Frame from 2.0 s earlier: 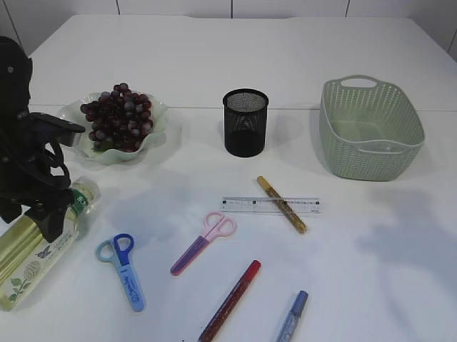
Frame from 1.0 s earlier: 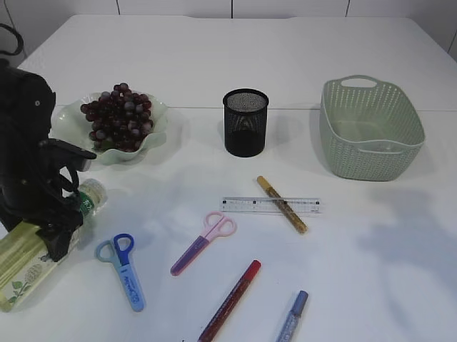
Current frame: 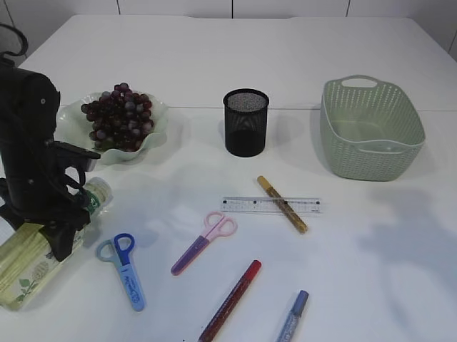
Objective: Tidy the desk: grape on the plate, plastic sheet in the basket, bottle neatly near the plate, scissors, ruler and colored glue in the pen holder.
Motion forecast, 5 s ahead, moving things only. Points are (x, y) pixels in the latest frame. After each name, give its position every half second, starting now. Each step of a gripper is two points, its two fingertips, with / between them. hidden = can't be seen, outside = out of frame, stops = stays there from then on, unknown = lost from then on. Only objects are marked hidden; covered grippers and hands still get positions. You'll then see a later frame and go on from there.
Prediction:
bottle of yellow tea: (48, 244) (44, 211) (35, 179) (46, 145) (77, 134) (91, 143) (104, 151) (112, 155) stops
robot's left gripper: (33, 244)/(59, 254) (31, 207)/(59, 217) (28, 182)/(60, 188) (35, 128)/(66, 131) (77, 123)/(105, 130) (89, 155)/(115, 160) (103, 157)/(127, 161) (104, 152)/(130, 156) (98, 140)/(133, 147) (80, 75)/(120, 85) (40, 26)/(80, 32)

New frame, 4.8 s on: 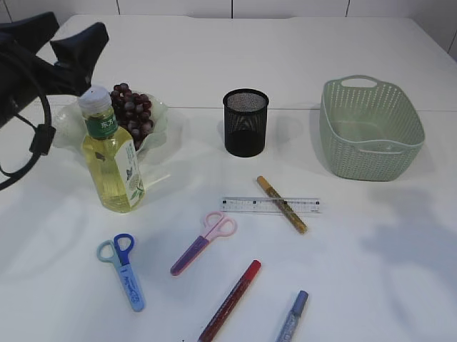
robot's left gripper: (53, 23)/(95, 31) (10, 75)/(52, 79) outside/(15, 171) outside outside/(13, 196) (39, 235)/(85, 224) (100, 256)/(139, 233) (111, 261)/(148, 239) (97, 272)/(136, 253) (99, 270)/(136, 252) (103, 272)/(139, 254)
robot's right gripper: outside outside outside outside (439, 185)/outside (431, 161)/outside (433, 166)/outside (433, 166)/outside (431, 163)/outside (431, 162)/outside (429, 158)/outside

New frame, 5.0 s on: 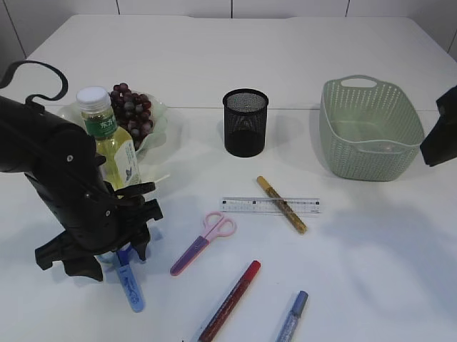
blue scissors: (124, 269) (124, 269) (124, 269) (121, 271) (115, 275) (108, 279) (104, 280) (104, 275) (104, 266) (103, 257) (106, 231)
robot's left gripper: (103, 273)/(139, 254) (107, 272)/(141, 254) (108, 275)/(141, 258) (109, 275)/(137, 262) (112, 275)/(125, 269) (103, 280)/(117, 274) (93, 286)/(107, 282) (94, 280)/(107, 275) (95, 266)/(109, 262) (96, 257)/(110, 254) (101, 228)/(115, 226)

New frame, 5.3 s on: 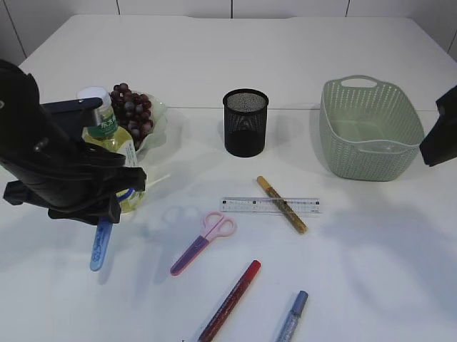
blue scissors: (107, 215) (125, 204) (140, 188) (144, 159) (170, 154) (181, 140) (193, 127) stops
robot's left gripper: (100, 217)/(114, 215) (117, 211)/(131, 210) (133, 184)/(146, 182) (135, 161)/(149, 159) (162, 153)/(175, 152) (180, 149)/(194, 147) (186, 128)/(199, 126) stops
robot's right gripper: (429, 157)/outside (424, 157)/outside (405, 155)/(447, 156) (369, 131)/(406, 137) (344, 132)/(378, 140) (311, 106)/(341, 118) (271, 70)/(295, 92) (230, 60)/(256, 82) (205, 68)/(232, 88) (201, 73)/(228, 92) (189, 77)/(217, 97)

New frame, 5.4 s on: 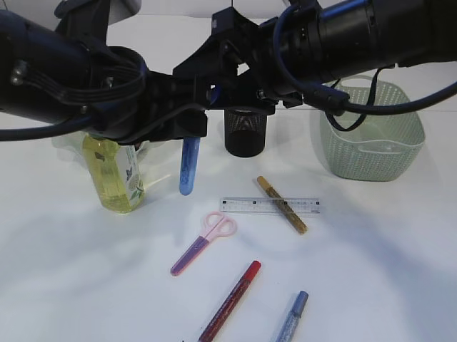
blue scissors: (193, 128) (193, 128) (194, 128) (194, 128) (196, 127) (213, 110) (241, 78) (247, 62) (252, 72) (247, 107) (244, 120)
robot's left gripper: (185, 129)/(199, 127) (185, 129)/(199, 127) (185, 129)/(199, 127) (185, 129)/(198, 127) (158, 146)/(206, 142) (134, 137)/(161, 138) (107, 159)/(113, 161) (116, 181)/(121, 183) stops
robot's right gripper: (174, 82)/(204, 101) (182, 88)/(201, 100) (188, 90)/(195, 95) (190, 92)/(193, 94) (190, 92)/(193, 94) (212, 76)/(215, 77) (248, 36)/(251, 37) (245, 30)/(248, 30) (247, 46)/(249, 46) (241, 63)/(256, 60) (233, 30)/(255, 29)

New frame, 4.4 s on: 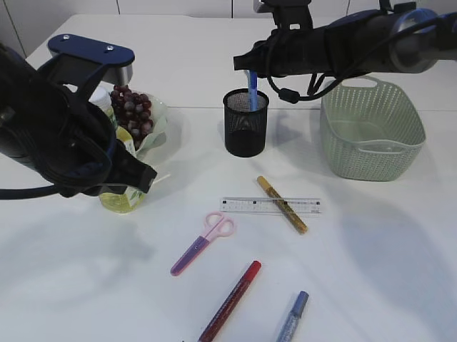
blue scissors: (253, 88) (244, 118) stops
robot's left gripper: (116, 181)/(121, 183) (116, 181)/(121, 183) (117, 182)/(123, 183) (122, 183)/(127, 184) (116, 174)/(121, 176) (140, 181)/(146, 184) (173, 205)/(192, 216) (180, 230)/(202, 244) (189, 225)/(211, 239) (193, 226)/(215, 240) (193, 227)/(215, 240)
robot's right gripper: (245, 63)/(251, 61) (236, 52)/(256, 50) (229, 41)/(251, 42) (276, 84)/(301, 82) (323, 131)/(351, 126) (368, 134)/(401, 129) (378, 138)/(412, 133) (380, 141)/(414, 136) stops

